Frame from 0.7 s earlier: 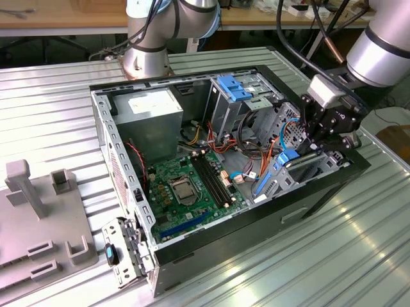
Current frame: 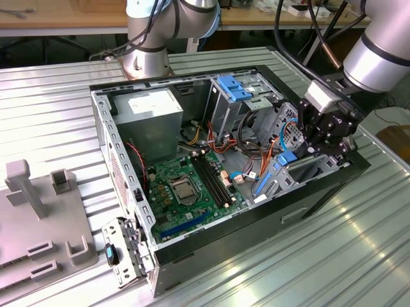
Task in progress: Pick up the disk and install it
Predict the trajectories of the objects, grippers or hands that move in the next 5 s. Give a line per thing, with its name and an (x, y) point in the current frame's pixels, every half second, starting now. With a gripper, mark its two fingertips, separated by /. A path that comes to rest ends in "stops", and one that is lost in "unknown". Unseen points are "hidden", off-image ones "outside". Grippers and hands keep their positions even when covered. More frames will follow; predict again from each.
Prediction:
gripper: (304, 152)/(304, 152) (303, 152)/(304, 153) (307, 148)/(307, 148) (307, 148)/(307, 148) (307, 148)/(307, 148) (307, 148)/(307, 148) (309, 146)/(309, 146) (310, 144)/(310, 144) (312, 143)/(312, 143) (320, 140)/(320, 140) (330, 136)/(330, 136)

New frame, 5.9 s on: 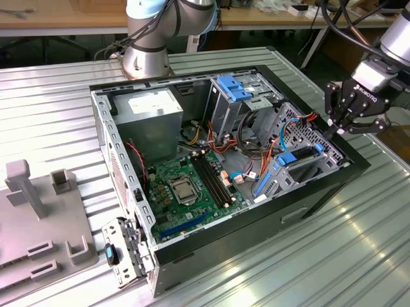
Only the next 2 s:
gripper: (330, 134)/(331, 134) (331, 131)/(331, 131) (330, 127)/(330, 128) stops

